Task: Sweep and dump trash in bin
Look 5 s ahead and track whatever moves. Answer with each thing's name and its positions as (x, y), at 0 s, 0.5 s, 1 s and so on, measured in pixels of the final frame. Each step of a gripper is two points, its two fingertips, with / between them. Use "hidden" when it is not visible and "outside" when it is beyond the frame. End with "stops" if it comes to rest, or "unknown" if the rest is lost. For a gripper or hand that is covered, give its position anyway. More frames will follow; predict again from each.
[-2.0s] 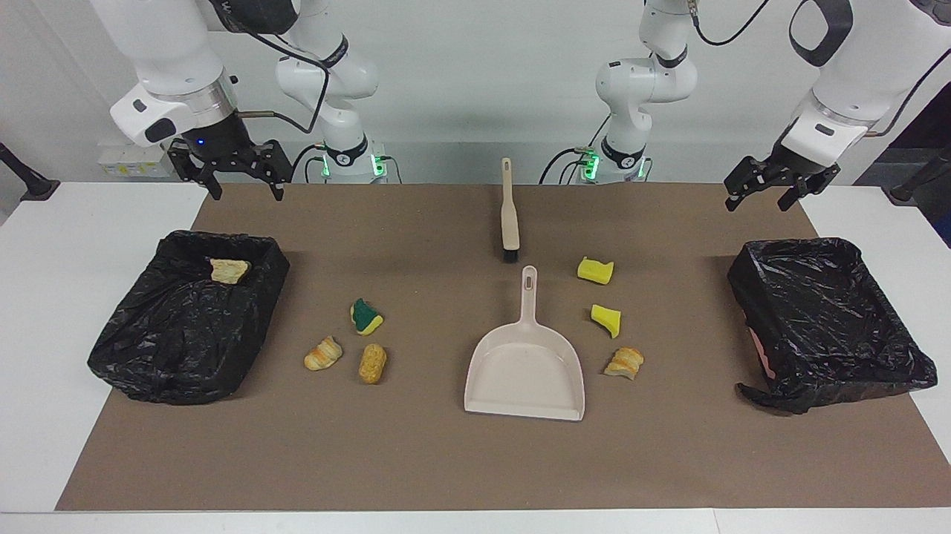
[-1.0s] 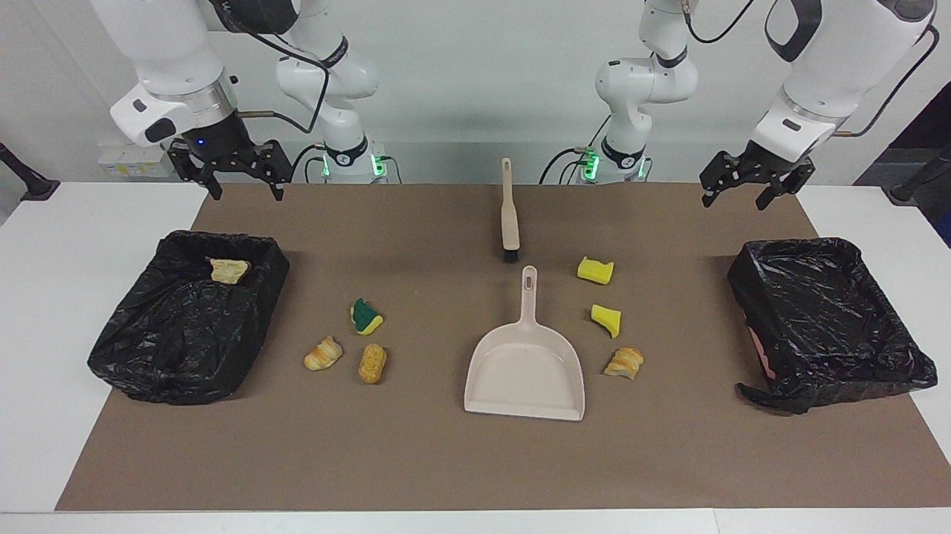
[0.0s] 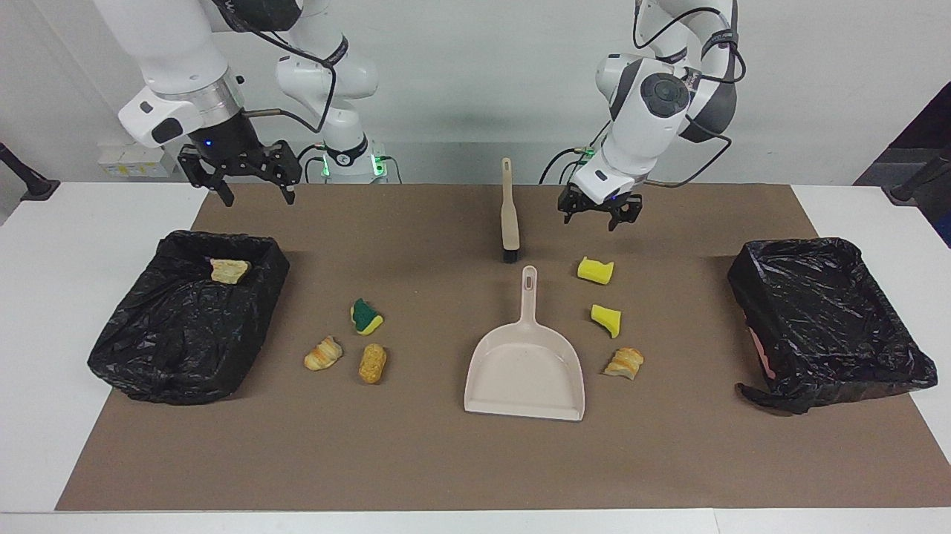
beige hand brush: (510, 218) (510, 218) (510, 218) (509, 219) (515, 225) (534, 239) (550, 254) (588, 284) (647, 308) (667, 316) (665, 314)
robot's left gripper: (566, 219)/(606, 226) (506, 210)/(541, 216) (485, 194)/(518, 197) (495, 198)/(510, 199) (501, 203)/(511, 203) (521, 217)/(531, 216) (552, 242)/(563, 241) (609, 271)/(620, 271) (650, 286)/(661, 286) stops
robot's right gripper: (234, 205)/(290, 203) (298, 243)/(349, 246) (346, 274)/(395, 278) (346, 275)/(394, 279) (347, 275)/(395, 279) (369, 269)/(418, 271) (416, 256)/(462, 260) (460, 251)/(504, 258) (495, 267)/(533, 276) (498, 288)/(532, 295) (509, 301)/(535, 305)

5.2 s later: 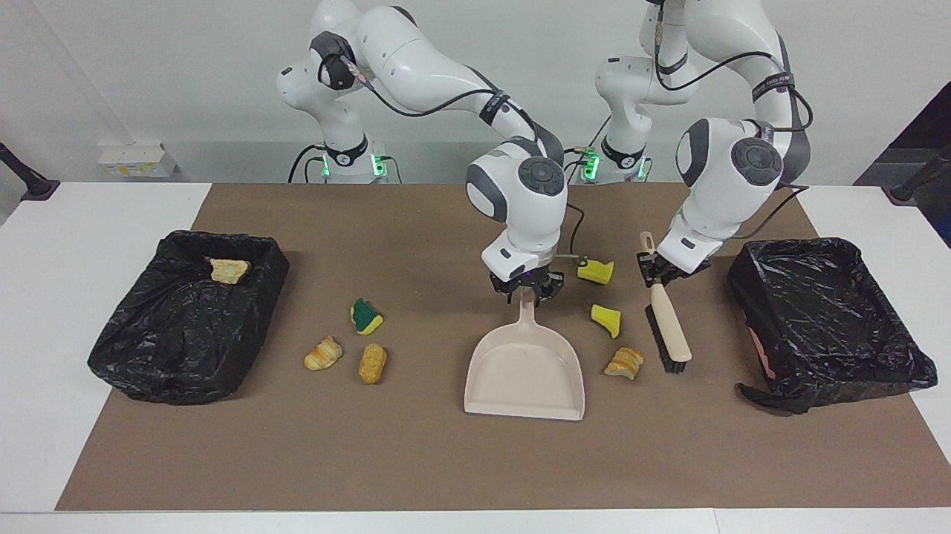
beige dustpan: (525, 363) (525, 363) (531, 362) (533, 362) (528, 346) (522, 331) (521, 312) (517, 288) (509, 286) (502, 285) (494, 288)
beige hand brush: (664, 313) (664, 313) (664, 313) (664, 313) (665, 314) (666, 314) (666, 314) (666, 315) (665, 316) (656, 317) (591, 295)
curved yellow sponge piece: (606, 319) (606, 319) (606, 319) (606, 319) (606, 319) (606, 319) (606, 319) (606, 319) (606, 319) (606, 319) (567, 304)
golden bread chunk: (624, 362) (624, 362) (624, 362) (624, 362) (624, 362) (624, 362) (624, 362) (624, 362) (624, 362) (623, 362) (569, 343)
robot's left gripper: (649, 285)/(661, 284) (649, 285)/(661, 284) (649, 284)/(661, 284) (649, 284)/(661, 284) (649, 284)/(661, 284) (653, 286)/(665, 286) (654, 286)/(665, 286) (653, 287)/(664, 287) (666, 292)/(677, 294) (625, 285)/(636, 286) (557, 257)/(567, 258)
robot's right gripper: (510, 302)/(535, 305) (512, 303)/(536, 303) (521, 303)/(535, 302) (518, 303)/(536, 303) (514, 293)/(528, 293) (475, 264)/(488, 260) (462, 264)/(471, 254) (456, 265)/(461, 253) (451, 263)/(455, 251) (441, 265)/(445, 254) (438, 268)/(443, 257)

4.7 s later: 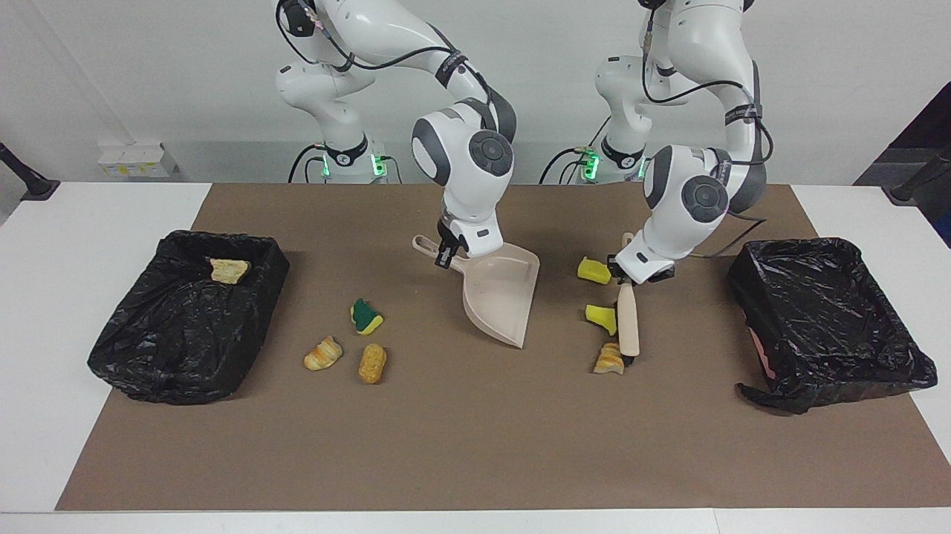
beige dustpan: (495, 286) (493, 290) (495, 294) (495, 295) (492, 301) (490, 305) (485, 308) (485, 310) (491, 315) (490, 323) (469, 325)
beige hand brush: (627, 309) (567, 286) (530, 261) (557, 250) (584, 233) (596, 230) (583, 264) (538, 275) (526, 263) (550, 256) (562, 259)
yellow sponge piece: (596, 270) (596, 270) (596, 270) (596, 270) (596, 270) (595, 271) (578, 297) (527, 314) (507, 316) (514, 325) (497, 326)
curved yellow sponge piece: (602, 317) (543, 295) (505, 276) (504, 276) (501, 281) (498, 286) (493, 289) (489, 292) (495, 293) (499, 297) (482, 295)
golden bread chunk: (609, 359) (545, 333) (528, 328) (544, 329) (552, 331) (553, 332) (552, 332) (530, 337) (520, 344) (519, 353) (494, 357)
robot's left gripper: (602, 274)/(613, 276) (538, 248)/(548, 251) (522, 234)/(532, 235) (546, 224)/(554, 219) (567, 205)/(573, 198) (574, 223)/(581, 218) (556, 262)/(565, 258) (514, 252)/(524, 251) (507, 242)/(517, 242) (544, 224)/(556, 223) (545, 239)/(556, 238)
robot's right gripper: (439, 266)/(444, 255) (438, 269)/(442, 258) (440, 278)/(443, 267) (437, 286)/(439, 274) (436, 293)/(438, 281) (430, 296)/(432, 284) (423, 299)/(425, 287) (425, 298)/(428, 287) (432, 304)/(435, 292) (422, 312)/(427, 300) (368, 306)/(374, 293)

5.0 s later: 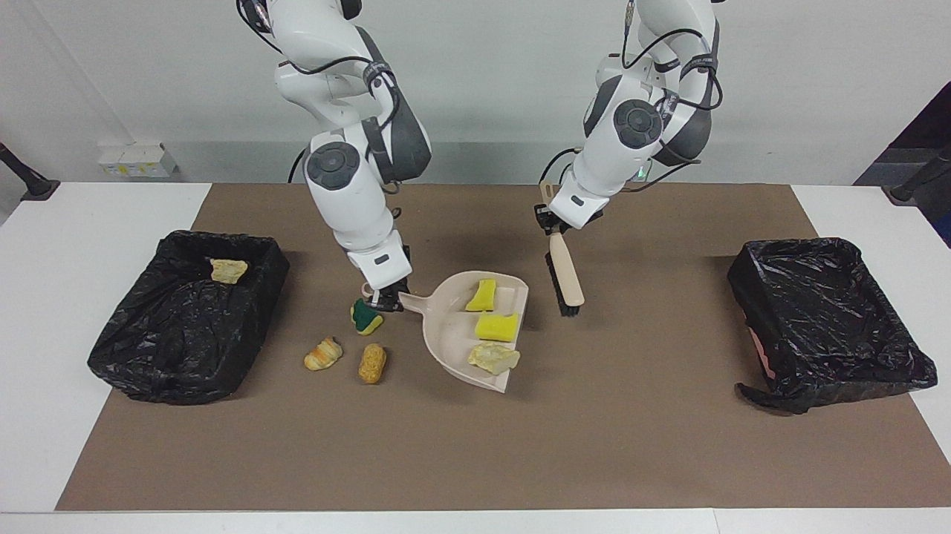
beige dustpan: (468, 325) (369, 313) (213, 297) (176, 290) (147, 284) (148, 279) (146, 271) (130, 255) (158, 266) (271, 315) (355, 338)
beige hand brush: (562, 260) (538, 263) (511, 239) stops
yellow sponge piece: (496, 326) (398, 313) (247, 298) (210, 294) (181, 290) (185, 291) (205, 303) (190, 307) stops
curved yellow sponge piece: (481, 295) (386, 282) (241, 267) (205, 262) (178, 258) (184, 259) (202, 266) (223, 280) (222, 275) stops
golden bread chunk: (493, 357) (394, 346) (232, 329) (195, 323) (165, 318) (172, 324) (196, 350) stops
robot's left gripper: (545, 239)/(556, 238) (511, 233)/(521, 233) (499, 218)/(509, 217) (496, 218)/(514, 216) (496, 225)/(531, 221) (498, 228)/(533, 223) (497, 228)/(532, 223) (496, 228)/(531, 224) (499, 233)/(534, 228) (512, 245)/(546, 238) (540, 265)/(574, 255)
robot's right gripper: (366, 306)/(371, 292) (253, 301)/(260, 287) (133, 275)/(144, 262) (76, 261)/(89, 249) (58, 252)/(70, 238) (62, 242)/(75, 229) (79, 211)/(92, 198) (52, 195)/(66, 182) (139, 237)/(155, 227) (253, 257)/(270, 251) (369, 270)/(384, 269)

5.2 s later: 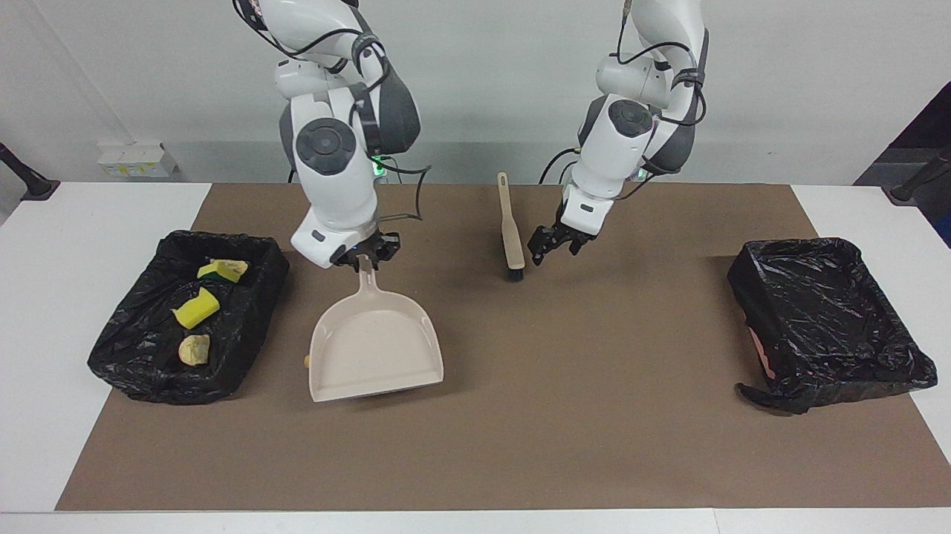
beige dustpan: (374, 340) (442, 356) (483, 368) (496, 371) (507, 374) (507, 374) (508, 374) (518, 375) (533, 380) stops
robot's left gripper: (554, 264)/(590, 254) (577, 255)/(617, 252) (586, 256)/(627, 256) (595, 267)/(636, 274) (565, 284)/(606, 294) (523, 301)/(564, 309) (504, 308)/(538, 313) (516, 313)/(530, 315) (528, 316)/(543, 317) stops
robot's right gripper: (403, 276)/(418, 276) (487, 301)/(501, 302) (504, 301)/(535, 304) (480, 259)/(525, 262) (476, 211)/(518, 212) (476, 197)/(516, 195) (490, 198)/(528, 196) (498, 212)/(535, 210) (496, 222)/(532, 220) (491, 216)/(523, 215) (504, 209)/(513, 208)

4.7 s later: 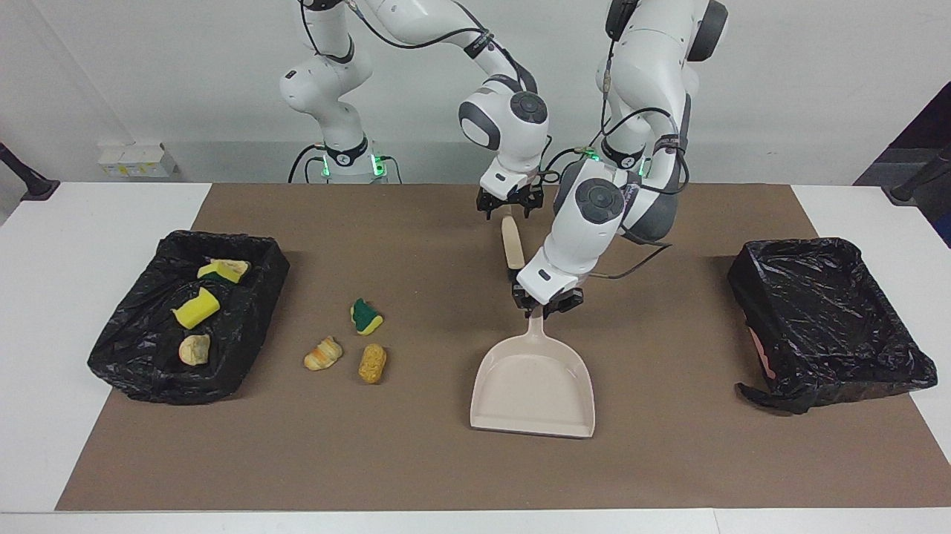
beige dustpan: (533, 380) (535, 381) (552, 382) (560, 383) (572, 383) (535, 367) (490, 350) (480, 343) (491, 336) (499, 325) (511, 314)
beige hand brush: (511, 237) (511, 235) (516, 221) (501, 218) (443, 252) (424, 284) (417, 309) (403, 322) (393, 325) (362, 322) (312, 322)
robot's left gripper: (528, 315)/(543, 317) (535, 318)/(549, 319) (557, 320)/(571, 321) (564, 317)/(578, 319) (579, 316)/(594, 320) (548, 305)/(562, 309) (507, 285)/(520, 291) (512, 286)/(525, 294) (553, 297)/(562, 309) (558, 292)/(564, 305) (566, 278)/(573, 290)
robot's right gripper: (497, 215)/(521, 213) (503, 203)/(512, 202) (501, 185)/(511, 184) (466, 197)/(477, 197) (417, 233)/(429, 232) (412, 262)/(425, 260) (406, 272)/(420, 271) (390, 287)/(404, 286) (389, 286)/(403, 285) (346, 277)/(359, 277) (308, 274)/(320, 276)

